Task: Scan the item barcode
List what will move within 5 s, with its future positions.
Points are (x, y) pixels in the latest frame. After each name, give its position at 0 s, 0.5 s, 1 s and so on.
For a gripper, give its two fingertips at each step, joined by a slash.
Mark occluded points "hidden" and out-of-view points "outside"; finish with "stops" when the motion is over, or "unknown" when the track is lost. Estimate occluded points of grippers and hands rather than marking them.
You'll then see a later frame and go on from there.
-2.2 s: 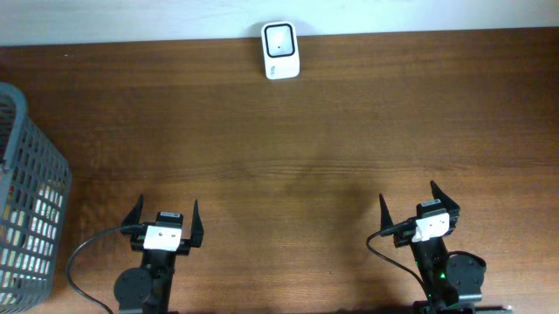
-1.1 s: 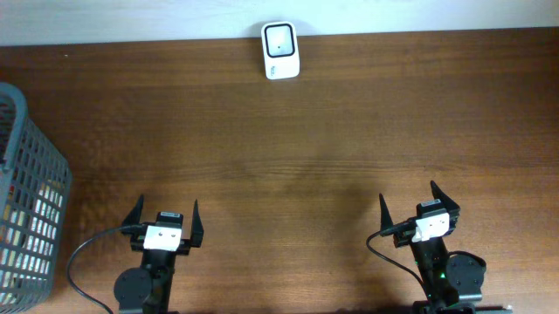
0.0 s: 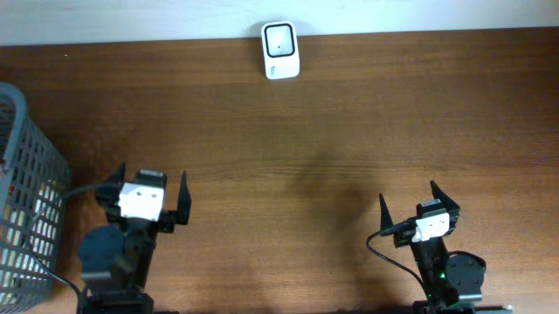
grey plastic basket: (26, 199) (26, 197) (26, 195) (28, 187) (31, 177) (34, 166) (32, 164) (28, 164) stops
orange-ended spaghetti packet: hidden hidden hidden hidden hidden (14, 78) (43, 68) (80, 56) (182, 132) (266, 170) (279, 173)
robot's left gripper: (126, 166)/(181, 174) (154, 112)/(199, 124) outside outside outside outside (86, 104)/(92, 105) (43, 73)/(49, 74) (179, 142)/(184, 142) (277, 165)/(282, 167) (133, 74)/(185, 75)

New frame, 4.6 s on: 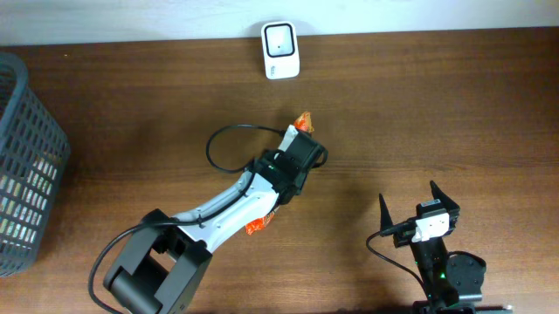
robot's left gripper: (274, 161)/(292, 168) (44, 84)/(100, 71) outside outside outside outside/(13, 178) (10, 191)/(10, 191) outside/(1, 155) (10, 190)/(19, 183) outside (203, 89)/(203, 89)

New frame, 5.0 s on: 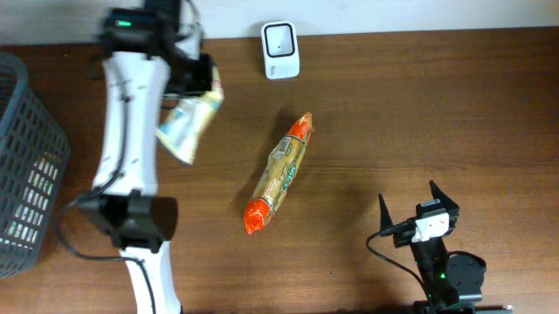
white and pale yellow pouch: (191, 115) (215, 142) (233, 163) (233, 163) (233, 163) (233, 163) (234, 163) (235, 163) (243, 163) (254, 163) (254, 163)
white tube with tan cap: hidden hidden hidden hidden hidden hidden hidden hidden (202, 187) (216, 193) (216, 193)
robot's left gripper: (203, 89)/(203, 89) (223, 100)/(264, 94) outside outside outside/(38, 171) (25, 195)/(31, 192) outside (172, 110)/(172, 110) (213, 176)/(213, 176) (114, 49)/(170, 46) outside

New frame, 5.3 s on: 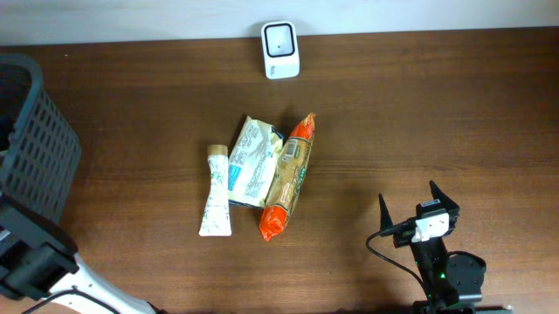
crumpled mint green packet: hidden hidden (3, 174) (3, 174) (3, 174) (3, 174) (3, 174) hidden hidden hidden (186, 146)
robot's left gripper: outside/(12, 135) (8, 140)/(26, 137) outside (157, 129)/(158, 129) (205, 179)/(209, 178) (45, 49)/(107, 44) outside outside/(13, 184) outside (38, 31)/(39, 31) (187, 162)/(187, 162)

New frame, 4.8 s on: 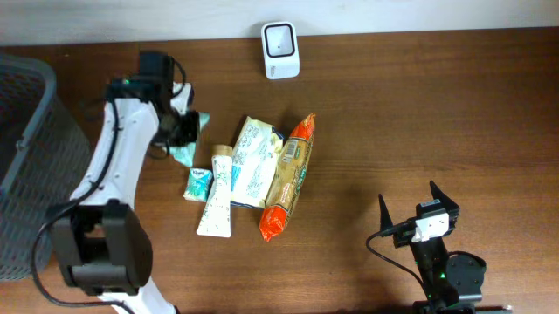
grey plastic basket: (38, 164) (38, 164) (38, 164) (38, 164) (38, 164) (37, 163) (35, 159) (32, 156) stops
orange-ended spaghetti packet: (288, 177) (288, 177) (288, 177) (288, 177) (288, 177) (288, 177) (288, 177) (288, 177) (288, 177) (288, 177) (302, 168)
crumpled mint green packet: (187, 139) (184, 156) (183, 163) stops
robot's left gripper: (188, 137)/(188, 137) (162, 164)/(202, 159) (48, 91)/(103, 97) (32, 77)/(85, 85) (79, 81)/(122, 94) (48, 66)/(101, 76) outside/(54, 128) outside/(58, 128) stops
robot's right gripper: (382, 195)/(428, 183) (382, 195)/(428, 183) (382, 195)/(428, 183) (382, 195)/(428, 183) (382, 195)/(428, 183) (382, 195)/(428, 183) (382, 195)/(428, 183) (382, 195)/(428, 183) (375, 165)/(418, 145) (286, 155)/(317, 157) (289, 193)/(299, 195)

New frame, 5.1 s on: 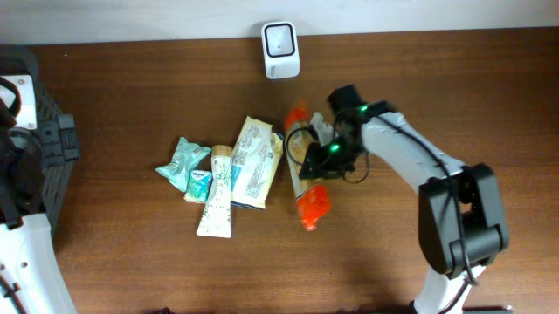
orange-ended spaghetti packet: (306, 166) (307, 164) (304, 139) (300, 88) (306, 28) (329, 42) (393, 83) (445, 120) (445, 142) (449, 144) (452, 142)
robot's right gripper: (300, 179)/(308, 179) (329, 171)/(352, 162) (320, 184)/(321, 183) (306, 139)/(307, 139) (324, 45)/(326, 44) (341, 54)/(342, 53) (339, 47)/(340, 45) (435, 169)/(437, 169) (439, 166)/(452, 168) (306, 123)/(331, 125) (249, 141)/(273, 142)

